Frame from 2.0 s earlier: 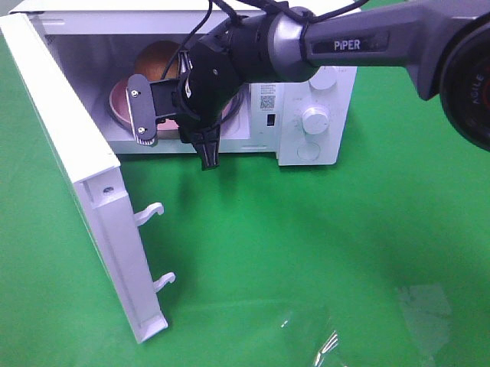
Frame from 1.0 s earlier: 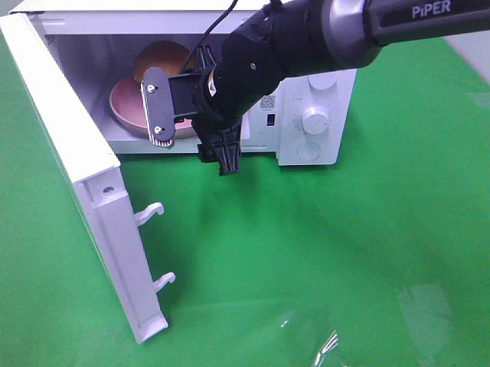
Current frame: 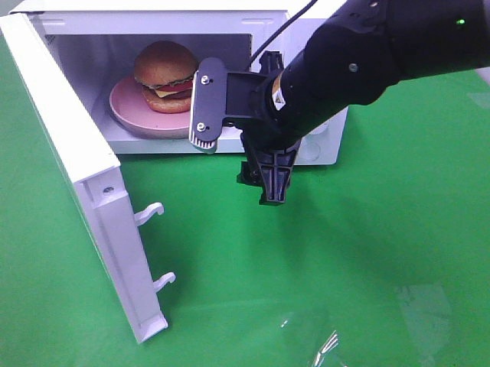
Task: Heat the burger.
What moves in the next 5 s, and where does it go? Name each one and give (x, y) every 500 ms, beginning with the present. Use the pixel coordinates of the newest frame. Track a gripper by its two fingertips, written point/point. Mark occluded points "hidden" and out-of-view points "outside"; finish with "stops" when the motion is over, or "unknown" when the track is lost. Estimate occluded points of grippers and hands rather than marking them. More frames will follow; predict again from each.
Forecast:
right gripper: (241, 177)/(247, 89) (278, 179)/(303, 102) (329, 182)/(366, 115) (393, 208)/(435, 136) (469, 245)/(488, 208) outside outside outside outside outside outside

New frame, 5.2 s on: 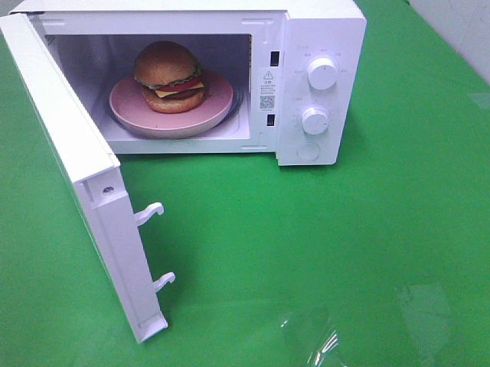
white microwave door: (80, 168) (80, 168) (80, 168) (80, 168) (80, 168) (80, 168) (94, 161) (135, 126) (155, 102) (154, 96) (154, 92)
left gripper: outside outside outside outside outside outside (7, 128)/(36, 127) (44, 101)/(101, 106) (90, 80)/(154, 86) (130, 76)/(194, 78) (165, 86)/(233, 88)

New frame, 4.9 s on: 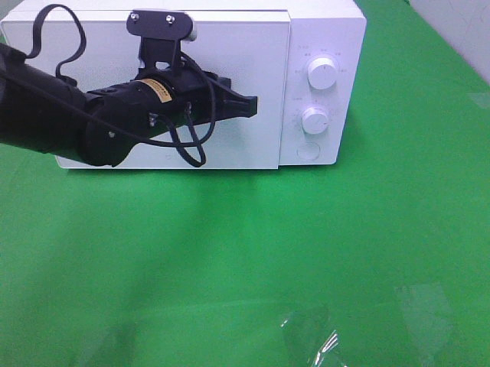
left gripper: (162, 81)/(228, 83) (178, 107)/(250, 112) (194, 133)/(272, 141) (170, 153)/(260, 164) (74, 129)/(163, 141) (0, 73)/(64, 83) outside outside outside outside outside

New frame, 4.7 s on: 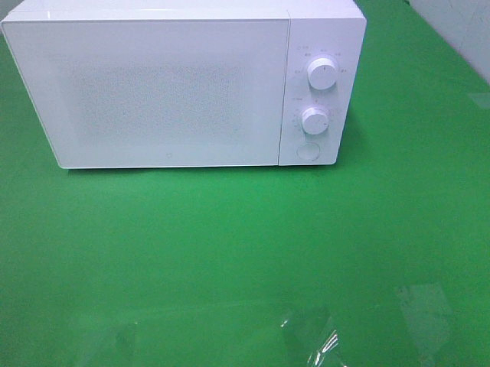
right gripper: outside outside outside outside outside outside (473, 98)/(488, 99) (448, 99)/(488, 105) (394, 117)/(467, 123) (335, 138)/(416, 141) (310, 132)/(387, 133)

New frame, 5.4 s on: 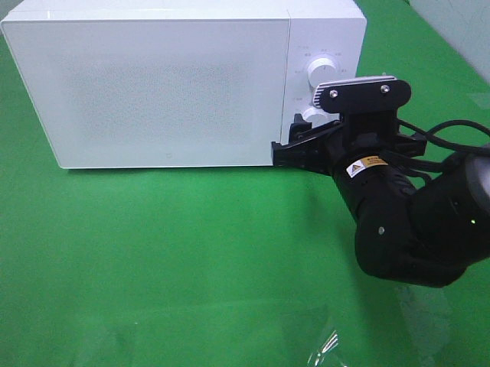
right gripper: (297, 121)/(367, 122) (292, 115)/(356, 117) (284, 113)/(346, 113) (287, 119)/(347, 119) (290, 125)/(348, 125) (292, 119)/(344, 120) (301, 120)/(328, 121) (302, 117)/(328, 124) (307, 110)/(323, 131) (313, 108)/(317, 134) (313, 108)/(316, 134)

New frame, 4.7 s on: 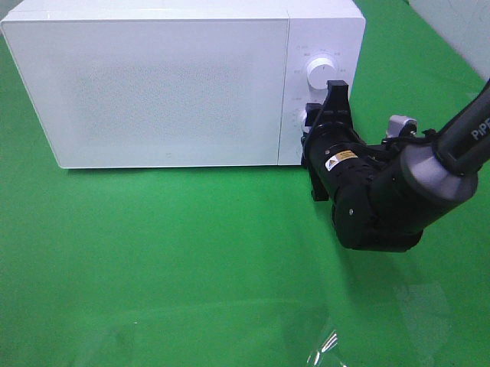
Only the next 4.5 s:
right gripper: (313, 108)/(316, 134) (313, 108)/(316, 134) (312, 107)/(315, 136) (312, 99)/(316, 147) (305, 108)/(328, 156) (301, 127)/(349, 151) (324, 136)/(389, 143) (357, 135)/(429, 142) outside outside

